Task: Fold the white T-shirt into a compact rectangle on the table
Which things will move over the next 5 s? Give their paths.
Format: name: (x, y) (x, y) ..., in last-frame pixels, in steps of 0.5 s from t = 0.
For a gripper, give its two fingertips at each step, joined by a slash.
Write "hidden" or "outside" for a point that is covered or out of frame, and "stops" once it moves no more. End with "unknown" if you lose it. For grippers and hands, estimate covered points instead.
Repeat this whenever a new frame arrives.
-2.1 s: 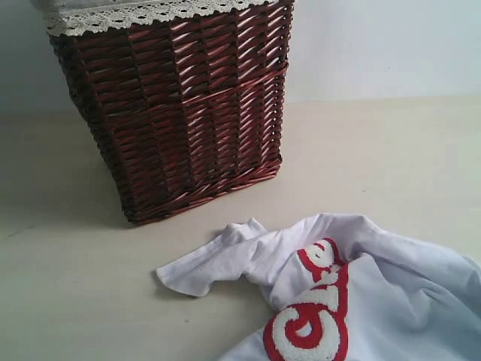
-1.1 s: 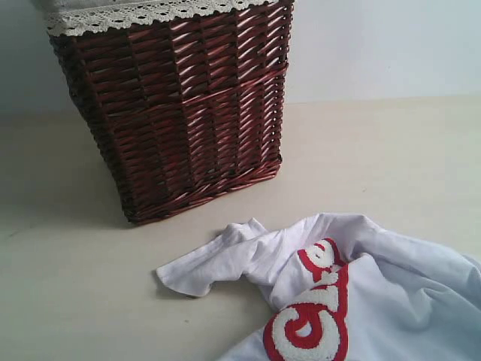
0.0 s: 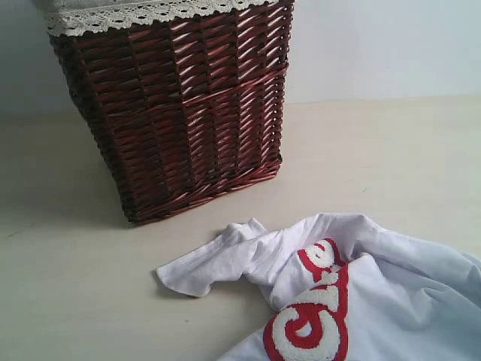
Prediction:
white T-shirt with red lettering: (357, 296) (361, 293) (372, 289) (383, 285) (392, 282) (392, 283) (392, 284) (389, 282) (376, 284) (372, 286) (372, 287)
robot's right gripper: outside outside outside outside outside outside outside outside (413, 245)/(413, 244) (423, 285)/(438, 256) outside

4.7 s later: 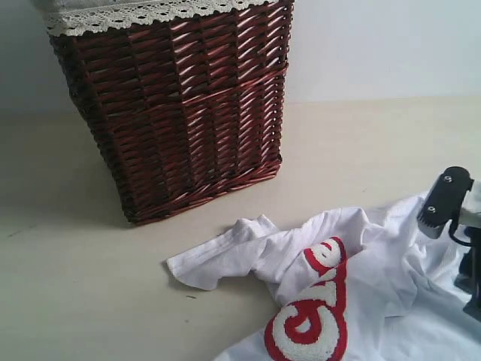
robot's right gripper: (455, 289)/(468, 262) outside outside outside outside outside outside outside outside outside outside

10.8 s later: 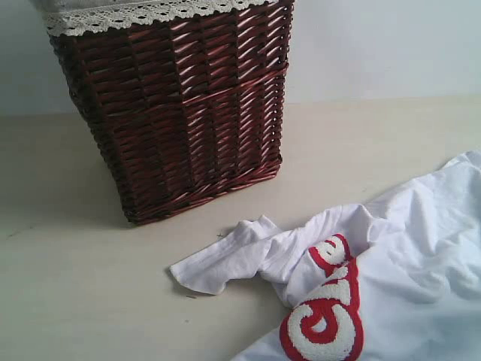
robot's right gripper: outside outside outside outside outside outside (424, 255)/(425, 255) (426, 247)/(434, 242) outside outside outside

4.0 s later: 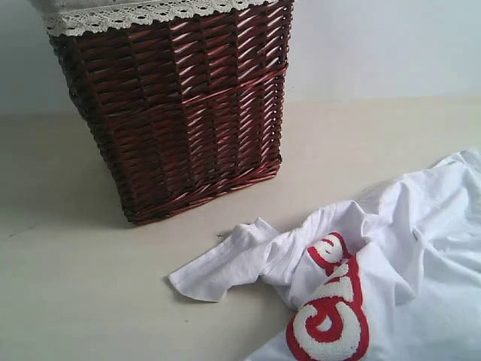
robot's left gripper: outside outside outside outside outside outside outside outside/(45, 124) (108, 177)/(129, 163) (112, 169)/(132, 186) (123, 168)/(125, 170)

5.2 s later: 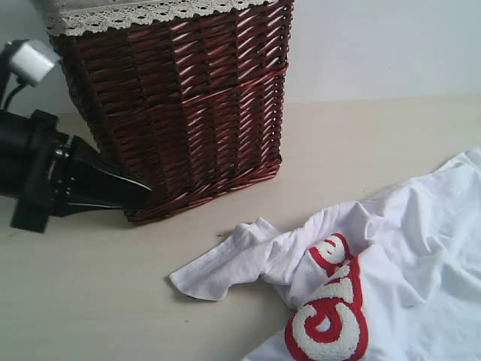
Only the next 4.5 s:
dark red wicker basket: (180, 102) (182, 96) (177, 93) (173, 90) (168, 86) stops
robot's left gripper: (146, 192)/(147, 196) (171, 187)/(171, 187) (180, 139)/(180, 140) (221, 259)/(221, 260) (218, 258)/(218, 258) (226, 195)/(226, 195) (227, 237)/(227, 237) (229, 237)/(229, 237) (228, 215)/(229, 215) (224, 332)/(224, 333)

